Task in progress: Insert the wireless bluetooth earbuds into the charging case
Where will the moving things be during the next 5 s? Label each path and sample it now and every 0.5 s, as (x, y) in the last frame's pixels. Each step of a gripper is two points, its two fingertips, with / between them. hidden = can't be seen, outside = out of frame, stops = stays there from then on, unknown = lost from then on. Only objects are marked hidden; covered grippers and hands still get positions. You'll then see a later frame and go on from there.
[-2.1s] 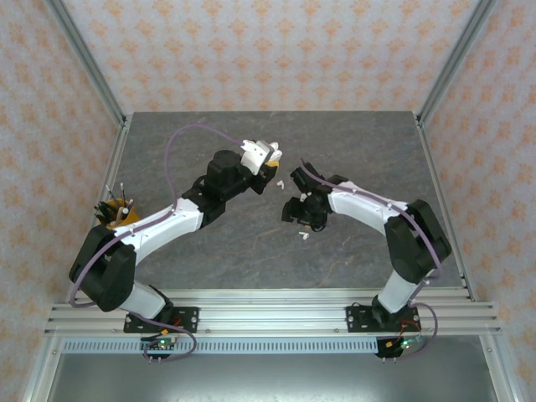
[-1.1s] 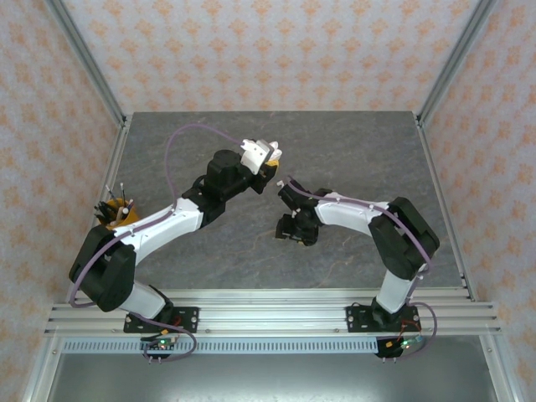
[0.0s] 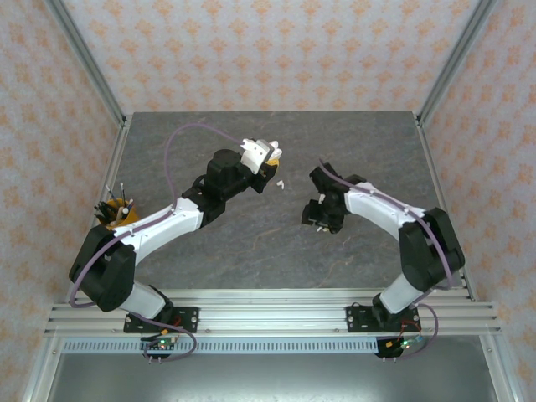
robot's right gripper: (308, 223)/(323, 227) (318, 220)/(334, 229) (322, 222)/(332, 238) (323, 222)/(331, 237) (323, 221)/(329, 233) (323, 222)/(328, 232) (322, 222)/(327, 230) (319, 213)/(325, 219) (316, 208)/(331, 214) (308, 216)/(323, 220) (311, 219)/(325, 222)

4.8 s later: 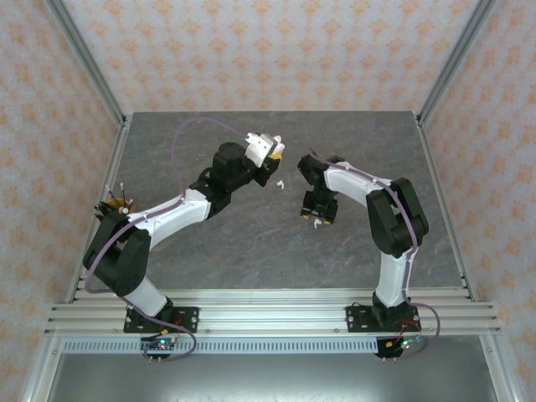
white charging case: (276, 147) (276, 147) (276, 147) (276, 147) (276, 147) (275, 146) (277, 144) (288, 140) (297, 130) (297, 127) (297, 125)
robot's left gripper: (274, 151)/(278, 155) (274, 151)/(278, 155) (274, 151)/(278, 155) (273, 152)/(278, 156) (273, 153)/(278, 156) (272, 151)/(277, 155) (275, 150)/(279, 154) (288, 149)/(292, 154) (299, 133)/(304, 138) (301, 130)/(306, 135) (302, 128)/(306, 133)
robot's right gripper: (310, 218)/(324, 221) (313, 220)/(324, 223) (313, 220)/(322, 223) (314, 221)/(321, 223) (314, 221)/(321, 222) (319, 208)/(325, 210) (328, 156)/(334, 159) (322, 119)/(328, 121) (314, 110)/(319, 113) (303, 116)/(308, 117) (301, 117)/(306, 119)

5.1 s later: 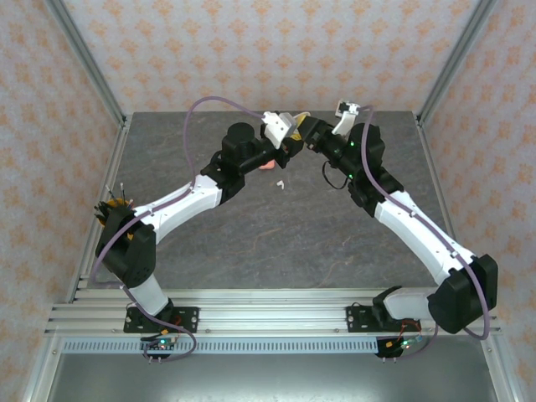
white charging case: (297, 125) (297, 125) (298, 126) (298, 129) (298, 130) (298, 128) (283, 129) (257, 132) (238, 136) stops
white earbud: hidden hidden hidden hidden hidden hidden hidden (245, 137) (237, 140) stops
robot's left gripper: (302, 128)/(306, 133) (301, 129)/(306, 134) (301, 131)/(306, 136) (300, 134)/(304, 139) (300, 137)/(305, 141) (301, 135)/(306, 140) (299, 137)/(303, 141) (265, 134)/(270, 138) (237, 141)/(242, 145) stops
robot's right gripper: (300, 118)/(305, 120) (299, 118)/(304, 120) (298, 122)/(303, 123) (295, 127)/(301, 128) (293, 129)/(303, 130) (300, 124)/(315, 129) (322, 114)/(337, 123) (315, 137)/(332, 147) (286, 172)/(302, 175) (274, 185)/(290, 181) (274, 184)/(286, 181)

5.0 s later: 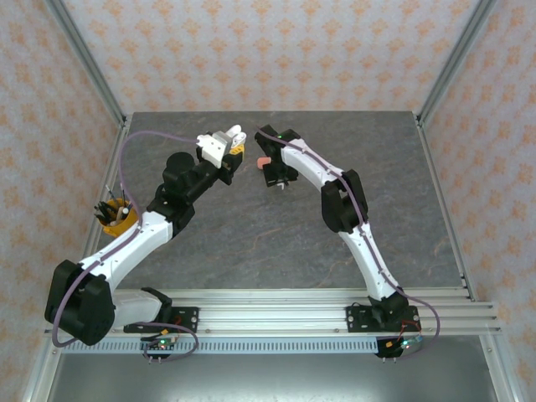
white earbud: (281, 184) (281, 184) (281, 184) (282, 186) (289, 195) (294, 211) (296, 214) stops
robot's right gripper: (274, 184)/(286, 181) (276, 185)/(286, 182) (276, 185)/(284, 183) (278, 185)/(284, 184) (285, 192)/(290, 191) (291, 212)/(296, 210) stops

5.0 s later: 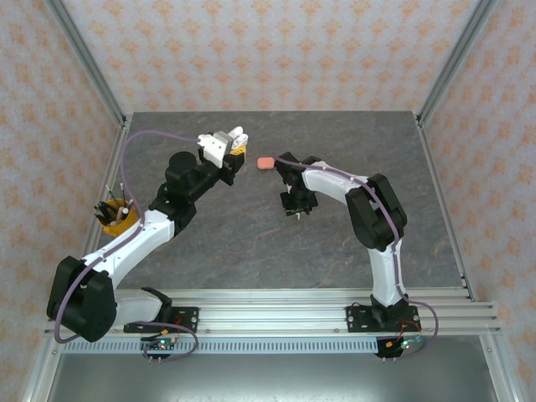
white charging case: (237, 139) (237, 137) (245, 136) (272, 137) (286, 131) (289, 122) stops
white earbud: (236, 142) (236, 140) (244, 138) (269, 138) (281, 131) (285, 124) stops
robot's left gripper: (238, 143)/(243, 147) (238, 142)/(243, 145) (247, 140)/(252, 144) (278, 142)/(282, 146) (286, 135)/(290, 140) (290, 129)/(294, 134) stops
robot's right gripper: (293, 214)/(300, 212) (296, 206)/(301, 205) (300, 153)/(306, 153) (303, 114)/(310, 113) (297, 110)/(304, 108) (303, 106)/(309, 104) (300, 106)/(306, 103) (297, 110)/(303, 107) (300, 111)/(305, 109) stops

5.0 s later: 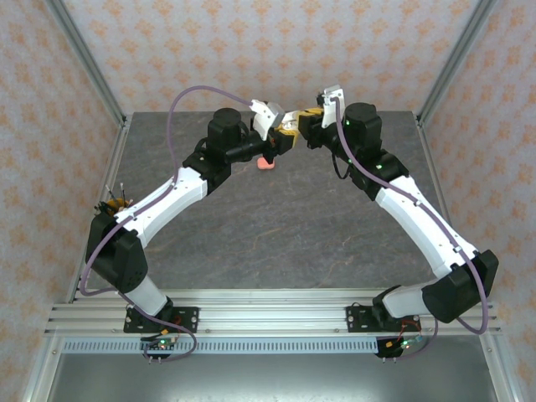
white charging case: (290, 123) (290, 122) (290, 123) (291, 123) (291, 123) (294, 137) (301, 148) (306, 151) (302, 163) (297, 186) (293, 196)
white earbud: (286, 125) (286, 124) (286, 124) (287, 125) (287, 125) (291, 138) (297, 149) hidden hidden hidden hidden
white earbud: hidden hidden hidden hidden (297, 127) (301, 138) (307, 150) hidden hidden hidden hidden
robot's left gripper: (293, 128)/(297, 132) (293, 127)/(297, 132) (293, 128)/(297, 132) (294, 128)/(298, 133) (295, 128)/(298, 132) (295, 141)/(298, 146) (302, 153)/(304, 158) (306, 153)/(309, 156) (302, 169)/(305, 171) (293, 191)/(297, 191) (275, 193)/(298, 193)
robot's right gripper: (301, 115)/(305, 113) (297, 116)/(301, 114) (294, 118)/(303, 114) (297, 116)/(309, 112) (299, 108)/(311, 106) (309, 78)/(321, 78) (298, 121)/(304, 122) (306, 139)/(313, 140) (337, 158)/(344, 162) (342, 169)/(349, 173) (347, 164)/(358, 171)

